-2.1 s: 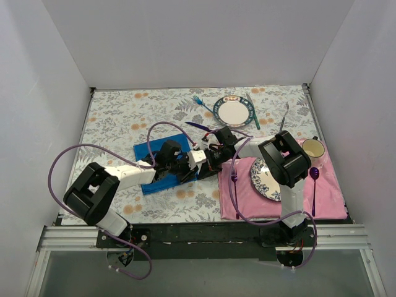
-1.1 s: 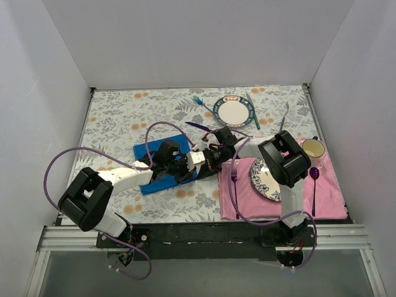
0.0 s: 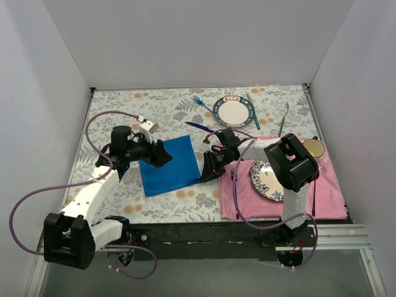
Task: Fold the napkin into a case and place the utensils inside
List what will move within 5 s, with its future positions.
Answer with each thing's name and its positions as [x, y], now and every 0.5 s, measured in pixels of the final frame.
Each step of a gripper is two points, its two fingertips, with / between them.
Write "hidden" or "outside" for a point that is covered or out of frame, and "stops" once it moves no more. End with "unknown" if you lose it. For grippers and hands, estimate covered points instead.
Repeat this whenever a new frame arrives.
robot's left gripper: [162, 151]/[173, 157] [145, 148]/[157, 145] [158, 137]/[168, 130] [160, 130]/[165, 120] [170, 134]/[172, 121] [166, 138]/[167, 125] [156, 143]/[156, 130] [151, 137]/[153, 126] [174, 133]/[178, 124] [174, 143]/[180, 131] [174, 143]/[180, 131]
robot's right gripper: [200, 181]/[203, 181] [200, 175]/[211, 172] [180, 125]/[184, 118] [177, 108]/[180, 107] [167, 126]/[172, 131] [169, 132]/[175, 138] [169, 133]/[175, 138] [169, 133]/[175, 137] [176, 138]/[180, 144] [180, 151]/[186, 159] [182, 155]/[187, 162]

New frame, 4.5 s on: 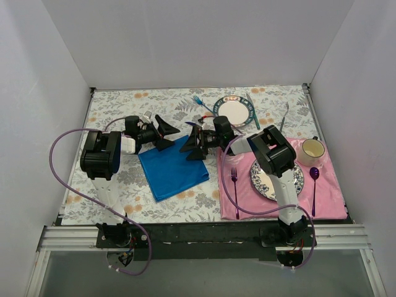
robot's left gripper: [174, 143]/[180, 131] [174, 143]/[180, 131] [174, 143]/[180, 131] [174, 143]/[180, 131] [174, 143]/[181, 132] [174, 142]/[181, 132] [185, 130]/[192, 123] [192, 138]/[200, 130] [179, 137]/[185, 131] [161, 157]/[167, 147] [148, 141]/[159, 148]
robot's right gripper: [180, 151]/[186, 158] [182, 155]/[188, 162] [185, 170]/[191, 178] [185, 171]/[191, 177] [179, 169]/[184, 175] [183, 176]/[189, 183] [183, 167]/[187, 171] [187, 170]/[193, 175] [186, 170]/[192, 174] [187, 173]/[192, 178] [186, 168]/[189, 168]

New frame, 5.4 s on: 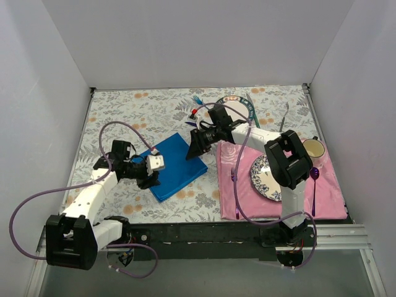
robot's left gripper: [159, 174]/[160, 183] [162, 191]/[161, 197] [160, 196]/[160, 201] [161, 193]/[161, 197] [162, 194]/[162, 197] [163, 194]/[163, 195] [165, 190]/[165, 191] [165, 185]/[165, 186] [163, 190]/[162, 196] [163, 192]/[162, 199] [163, 195]/[163, 198]
robot's right gripper: [185, 159]/[188, 158] [180, 171]/[182, 170] [181, 173]/[183, 171] stops

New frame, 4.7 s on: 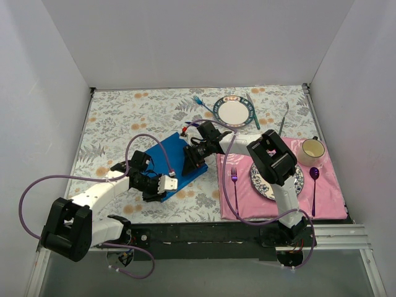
robot's left gripper: [163, 194]/[162, 200] [163, 195]/[163, 196] [166, 182]/[166, 182] [162, 172]/[162, 173] [163, 169]/[163, 170] [164, 160]/[164, 161] [169, 142]/[169, 142] [171, 136]/[171, 137] [174, 135]/[174, 136] stops
robot's right gripper: [182, 175]/[184, 174] [182, 175]/[184, 174] [181, 172]/[183, 171] [179, 169]/[183, 166] [174, 172]/[177, 168] [175, 162]/[179, 159] [186, 149]/[193, 147] [187, 149]/[192, 147] [189, 151]/[192, 150] [190, 153]/[192, 152] [191, 154]/[196, 153]

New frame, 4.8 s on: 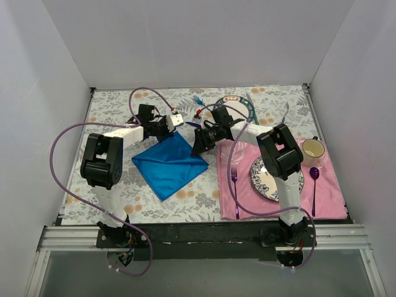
robot's left gripper: [173, 134]/[174, 135] [173, 133]/[173, 134] [173, 133]/[174, 134] [173, 135]/[173, 136] [157, 119]/[166, 127] [167, 155]/[174, 149] [173, 157]/[179, 149] [169, 157]/[175, 148] [156, 157]/[160, 148] stops
robot's right gripper: [191, 155]/[194, 154] [193, 149]/[196, 148] [191, 155]/[192, 155] [192, 161]/[193, 161] [193, 162]/[194, 162] [193, 162]/[194, 162] [193, 162]/[194, 162] [194, 162]/[194, 162] [194, 162]/[194, 162] [177, 163]/[183, 162] [158, 163]/[164, 162]

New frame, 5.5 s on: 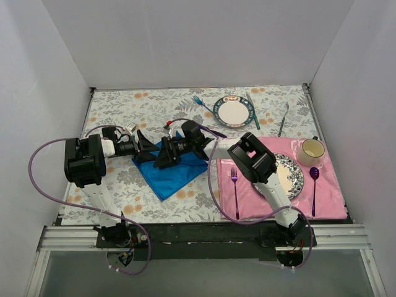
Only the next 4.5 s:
blue cloth napkin: [170, 165] [170, 165] [170, 165] [170, 165] [170, 165] [169, 165] [170, 167] [169, 174] stops
robot's left gripper: [156, 157]/[160, 149] [156, 157]/[160, 149] [156, 157]/[160, 149] [156, 157]/[160, 149] [156, 157]/[160, 149] [151, 145]/[157, 140] [146, 147]/[153, 145] [149, 153]/[156, 153] [167, 137]/[172, 142] [179, 140]/[182, 146]
robot's right gripper: [154, 165]/[159, 167] [160, 165]/[166, 168] [169, 165]/[174, 169] [176, 164]/[182, 171] [181, 163]/[186, 170] [176, 143]/[176, 143] [193, 164]/[193, 164] [189, 187]/[189, 187] [198, 140]/[200, 139] [192, 144]/[196, 143]

